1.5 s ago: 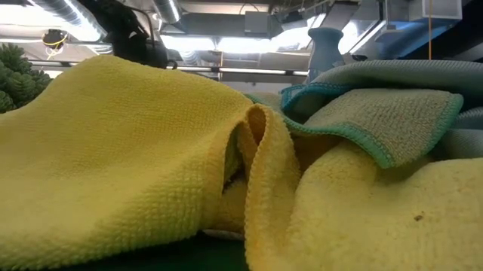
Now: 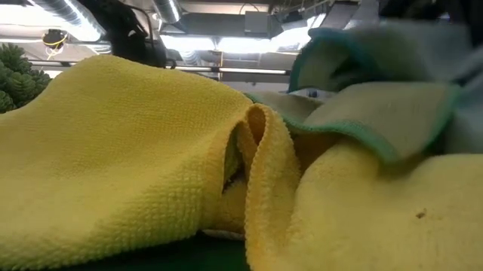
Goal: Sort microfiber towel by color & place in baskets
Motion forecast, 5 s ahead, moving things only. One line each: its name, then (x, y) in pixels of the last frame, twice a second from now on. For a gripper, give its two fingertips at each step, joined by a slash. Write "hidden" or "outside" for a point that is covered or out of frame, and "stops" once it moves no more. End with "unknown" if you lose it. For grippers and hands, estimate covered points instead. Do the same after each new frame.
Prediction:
light blue microfiber towel: (411, 75) (382, 62) (353, 48) (311, 49) (292, 47) (286, 42) (258, 38) (255, 33) (255, 29) (247, 28) (227, 26)
pale green towel with teal trim: (370, 120) (357, 109) (344, 99) (346, 95) stops
fluffy golden yellow towel: (355, 202) (360, 197) (365, 193) stops
robot's left gripper: (131, 125)/(136, 125) (137, 96)/(141, 92) (166, 45)/(165, 34) outside outside outside outside outside outside outside outside
robot's right gripper: outside/(481, 31) outside outside outside outside outside outside outside outside outside outside

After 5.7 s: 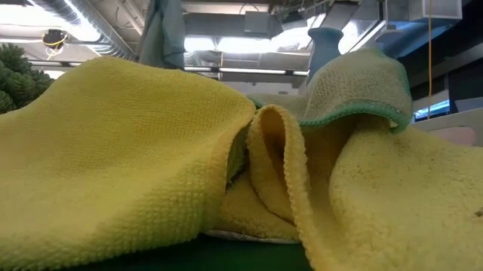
light blue microfiber towel: (162, 49) (152, 90) hidden hidden hidden hidden hidden hidden hidden hidden hidden
pale green towel with teal trim: (347, 95) (347, 95) (347, 95) (347, 95) (347, 95) (344, 91) (329, 72) (313, 53) (260, 19) (336, 41) (353, 45)
lime green microfiber towel: (294, 147) (294, 147) (294, 147) (294, 147) (294, 147) (295, 145) (296, 134) (298, 124) (325, 60) (313, 134) (313, 134)
yellow microfiber towel: (113, 162) (113, 162) (113, 162) (113, 162) (113, 162) (113, 162) (114, 161) (115, 160) (122, 154) (122, 172) (122, 172)
fluffy golden yellow towel: (366, 192) (366, 192) (366, 192) (366, 192) (366, 192) (366, 191) (366, 188) (366, 184) (370, 179) (381, 188) (381, 188)
robot's left gripper: outside (164, 39)/(164, 39) (164, 109)/(164, 109) (159, 135)/(159, 135) (154, 137)/(158, 136) (153, 137)/(157, 136) (154, 135)/(158, 133) (150, 104)/(154, 102) (148, 82)/(152, 79) (162, 74)/(165, 70) (168, 69)/(170, 64)
robot's right gripper: outside outside outside outside/(317, 2) (369, 25)/(341, 43) (381, 51)/(350, 67) (360, 58)/(358, 59) outside outside outside outside

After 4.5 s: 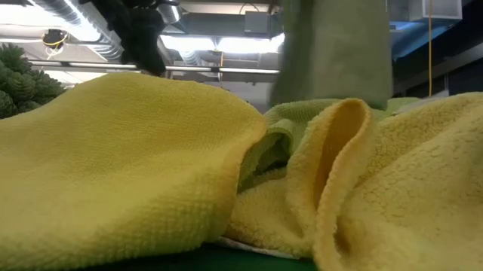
pale green towel with teal trim: (336, 41) (353, 45) (371, 48) (383, 53) (419, 79) (411, 104) (406, 107) (401, 110) (396, 113) stops
robot's left gripper: (162, 74)/(165, 70) (168, 69)/(170, 64) (168, 69)/(170, 64) (168, 69)/(170, 64) (168, 69)/(170, 64) (168, 69)/(170, 64) (168, 69)/(170, 64) (170, 67)/(172, 62) (180, 53)/(180, 47) (185, 42)/(184, 34) (190, 16)/(185, 6)
robot's right gripper: outside outside outside outside (422, 29)/(422, 29) (431, 73)/(431, 73) outside outside outside (457, 69)/(456, 71) (425, 17)/(421, 37)

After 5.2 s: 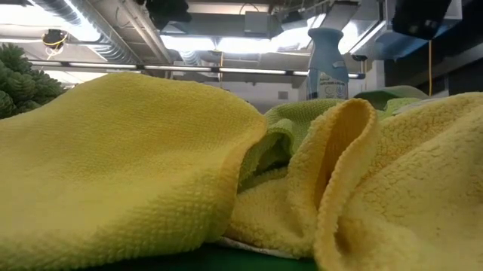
lime green microfiber towel: (313, 134) (313, 134) (314, 134) (318, 127) (333, 95) (370, 56) (394, 35) (393, 29) (416, 45) (427, 75) (417, 101)
yellow microfiber towel: (122, 172) (122, 172) (122, 172) (122, 172) (122, 174) (123, 186) (117, 202) stops
robot's right gripper: outside/(397, 11) (438, 46)/(421, 77) (418, 78)/(395, 102) (421, 108)/(420, 110) outside outside outside outside outside (408, 6)/(408, 6) (423, 77)/(423, 77)

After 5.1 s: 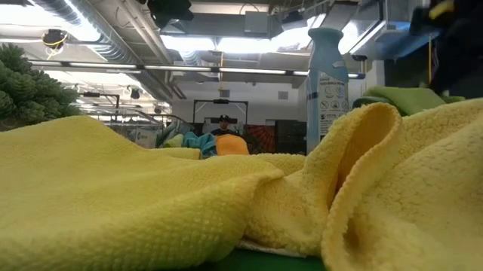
lime green microfiber towel: (414, 105) (421, 105) (427, 106) (427, 106) (429, 106) (429, 106) (439, 113) hidden hidden hidden hidden
robot's left gripper: (192, 16)/(189, 6) (192, 16)/(189, 6) (192, 16)/(189, 6) (192, 16)/(189, 6) (192, 16)/(189, 6) (192, 16)/(189, 6) (192, 16)/(189, 6) (193, 8)/outside outside (154, 25)/(133, 4) (138, 123)/(117, 111)
robot's right gripper: (427, 91)/(427, 91) (421, 125)/(421, 125) (424, 131)/(424, 131) (424, 132)/(427, 132) (428, 127)/(437, 129) (393, 75)/(402, 80) (382, 100)/(388, 106) (413, 145)/(422, 147) (403, 109)/(411, 113) (394, 63)/(403, 70) (394, 47)/(400, 57)

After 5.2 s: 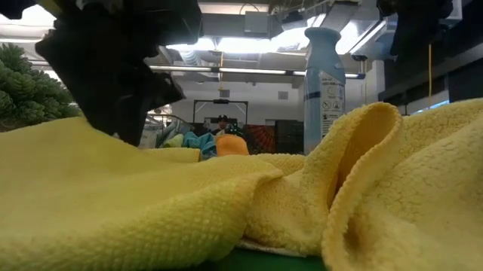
yellow microfiber towel: (117, 202) (122, 204) (133, 206) (151, 177) (178, 109) (181, 47) (135, 20) (100, 43) (103, 86) (103, 111) (103, 124)
robot's left gripper: (129, 143)/(106, 133) (150, 171)/(132, 168) (153, 210)/(143, 212) (198, 127)/(197, 127) outside outside outside outside (113, 28)/(113, 28) (111, 69)/(111, 69) (120, 94)/(120, 94)
robot's right gripper: (394, 47)/(400, 57) (394, 47)/(399, 56) (392, 45)/(397, 55) (388, 32)/(392, 46) (386, 28)/(389, 43) (382, 25)/(385, 40) (382, 25)/(385, 40) (382, 25)/(385, 40) (381, 24)/(384, 39) outside outside

